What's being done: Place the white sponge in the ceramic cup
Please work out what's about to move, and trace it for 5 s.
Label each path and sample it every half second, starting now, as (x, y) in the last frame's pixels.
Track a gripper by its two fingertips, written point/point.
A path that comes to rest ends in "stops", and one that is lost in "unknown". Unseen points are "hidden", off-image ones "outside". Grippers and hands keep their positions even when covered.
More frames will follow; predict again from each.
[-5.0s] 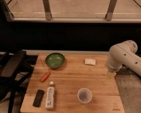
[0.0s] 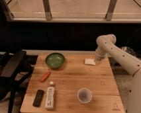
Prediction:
robot's right gripper: (96, 67)/(94, 63) (95, 68)/(95, 66) (97, 71)/(94, 62) (96, 69)/(92, 56) (95, 69)/(93, 62) (94, 69)/(91, 60) (86, 66)/(81, 55) (84, 67)/(80, 56) (84, 67)/(80, 56) (85, 67)/(82, 57) (90, 68)/(88, 57)

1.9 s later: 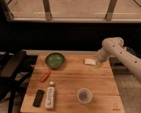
robot's right gripper: (95, 69)/(93, 61) (95, 69)/(92, 62) (88, 66)/(83, 55) (83, 66)/(79, 56) (84, 67)/(80, 56) (84, 67)/(81, 57) (89, 68)/(87, 57) (89, 68)/(89, 57) (89, 69)/(88, 58) (88, 69)/(87, 58) (88, 68)/(87, 57)

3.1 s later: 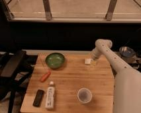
robot's right gripper: (90, 68)/(88, 57) (89, 68)/(89, 57) (89, 69)/(88, 58) (88, 68)/(87, 58) (88, 68)/(88, 57) (88, 68)/(88, 58) (88, 68)/(87, 58) (88, 67)/(87, 60) (88, 64)/(88, 62) (88, 65)/(88, 60) (88, 65)/(88, 60)

